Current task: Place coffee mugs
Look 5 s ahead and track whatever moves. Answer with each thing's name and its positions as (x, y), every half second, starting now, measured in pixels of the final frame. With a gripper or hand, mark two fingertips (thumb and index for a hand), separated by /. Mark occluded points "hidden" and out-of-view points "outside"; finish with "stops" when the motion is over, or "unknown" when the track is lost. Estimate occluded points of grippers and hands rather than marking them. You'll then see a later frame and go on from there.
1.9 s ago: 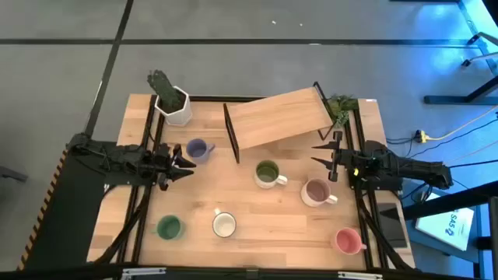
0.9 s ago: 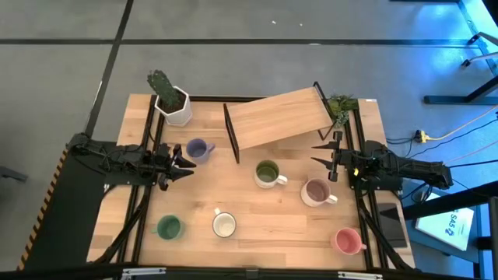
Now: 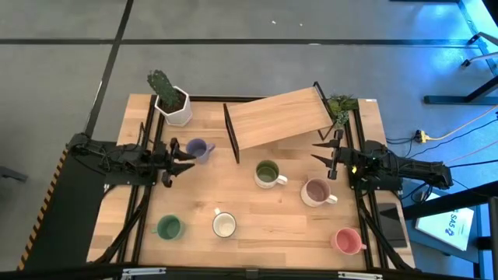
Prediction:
white mug with pink interior: (317, 193) (317, 193) (317, 193) (317, 193) (317, 193) (317, 193) (317, 193) (317, 193) (318, 194) (318, 185) (315, 149)
robot's left gripper: (196, 158)/(195, 164) (194, 149)/(193, 154) (192, 148)/(189, 149) (157, 122)/(149, 124) (180, 132)/(176, 139) (189, 142)/(186, 150) (190, 133)/(188, 141) stops
robot's right gripper: (311, 154)/(312, 146) (311, 152)/(312, 144) (318, 152)/(317, 145) (355, 129)/(354, 118) (343, 172)/(341, 164) (328, 175)/(329, 163) (327, 180)/(327, 167) (320, 181)/(320, 170) (318, 184)/(318, 179) (314, 180)/(314, 180) (310, 114)/(310, 114)

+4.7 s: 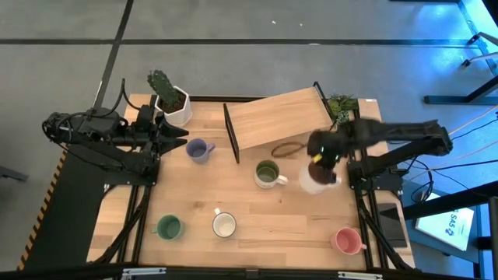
white mug with pink interior: (317, 178) (314, 129) (312, 97) (310, 95) (308, 97) stops
human hand: outside outside outside (340, 267)/(336, 255) (334, 264)/(328, 252) (332, 261)/(325, 246) (333, 257)/(326, 236) (345, 271)/(338, 247) outside outside outside
robot's left gripper: (190, 134)/(188, 141) (190, 133)/(188, 141) (189, 130)/(189, 137) (189, 126)/(189, 133) (188, 124)/(189, 131) (188, 123)/(189, 130) (188, 124)/(189, 131) (190, 131)/(192, 138) (188, 153)/(190, 160) (185, 157)/(188, 166) (189, 154)/(190, 163)
robot's right gripper: (316, 162)/(316, 162) (307, 93)/(307, 93) (307, 86)/(307, 86) (303, 89)/(303, 89) (299, 93)/(299, 93) (298, 94)/(297, 93) (303, 90)/(294, 82) (304, 84)/(296, 72) (266, 117)/(260, 101) (263, 127)/(256, 111) (263, 128)/(257, 112)

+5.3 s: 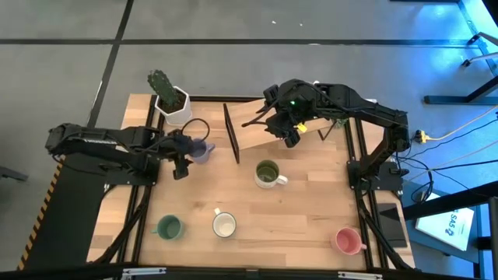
purple mug: (199, 151) (199, 151) (191, 152) (206, 150) (215, 147) (220, 144) (220, 142) (223, 137) (234, 124) (246, 110) (257, 99)
robot's left gripper: (191, 155)/(193, 163) (193, 155)/(195, 163) (193, 157)/(194, 158) (205, 158)/(205, 159) (209, 153)/(209, 154) (214, 156)/(214, 157) (216, 155)/(216, 155) (217, 153)/(216, 154) (219, 145)/(218, 156) (205, 127)/(207, 139) (190, 111)/(194, 124)
robot's right gripper: (265, 129)/(258, 113) (268, 131)/(260, 116) (267, 131)/(260, 115) (257, 132)/(250, 115) (236, 142)/(229, 125) (232, 147)/(224, 131) (232, 145)/(226, 130) (229, 137)/(229, 135) (230, 135)/(229, 134) (238, 105)/(238, 103) (271, 98)/(272, 96)

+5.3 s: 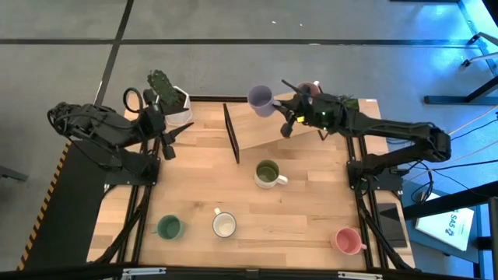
purple mug: (262, 101) (272, 98) stops
robot's right gripper: (274, 103)/(274, 102) (281, 101)/(282, 100) (282, 103)/(283, 102) (280, 105)/(281, 104) (277, 108)/(283, 102) (282, 113)/(286, 109) (282, 114)/(283, 114) (280, 115)/(280, 115) (284, 107)/(284, 107) (288, 105)/(288, 105) (291, 98)/(291, 98)

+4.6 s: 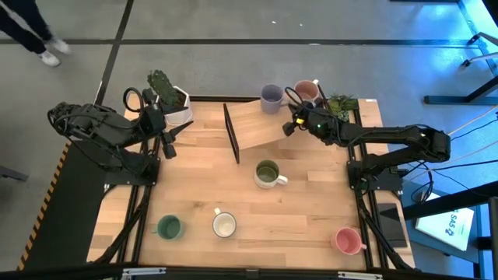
robot's left gripper: (189, 108)/(194, 121) (189, 108)/(194, 121) (189, 108)/(194, 121) (189, 109)/(194, 121) (194, 120)/(196, 133) (203, 180)/(198, 191) (214, 195)/(210, 205) (214, 200)/(209, 208) (220, 203)/(214, 212) (222, 208)/(217, 215) (225, 206)/(223, 209)
robot's right gripper: (289, 104)/(289, 104) (291, 97)/(291, 97) (282, 112)/(282, 112) (306, 178)/(307, 169) (299, 206)/(298, 195) (283, 216)/(282, 205) (278, 218)/(277, 207) (277, 220)/(275, 208) (275, 221)/(274, 210) (275, 221)/(274, 209) (272, 217)/(271, 206)

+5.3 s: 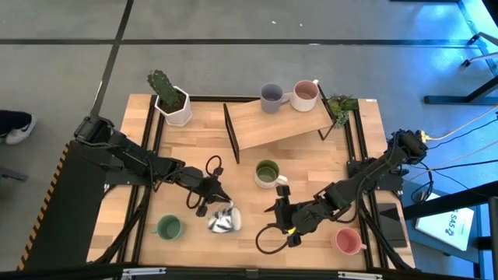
blue and white patterned mug: (225, 219) (232, 185) (230, 175) (230, 175) (229, 175) (229, 175) (229, 175) (228, 176) (228, 176) (233, 183) (253, 167)
robot's left gripper: (231, 201)/(230, 202) (233, 197)/(233, 197) (228, 174)/(228, 179) (224, 164)/(225, 173) (222, 166)/(222, 175) (214, 172)/(215, 180) (214, 174)/(214, 181) (214, 175)/(215, 183) (216, 173)/(218, 181) (216, 178)/(217, 185) (215, 184)/(216, 191)
robot's right gripper: (267, 223)/(265, 211) (263, 215)/(262, 204) (263, 214)/(262, 203) (243, 191)/(245, 181) (242, 178)/(244, 168) (240, 177)/(243, 165) (238, 180)/(241, 169) (236, 183)/(238, 172) (235, 182)/(235, 178) (232, 188)/(232, 187) (258, 185)/(258, 184)

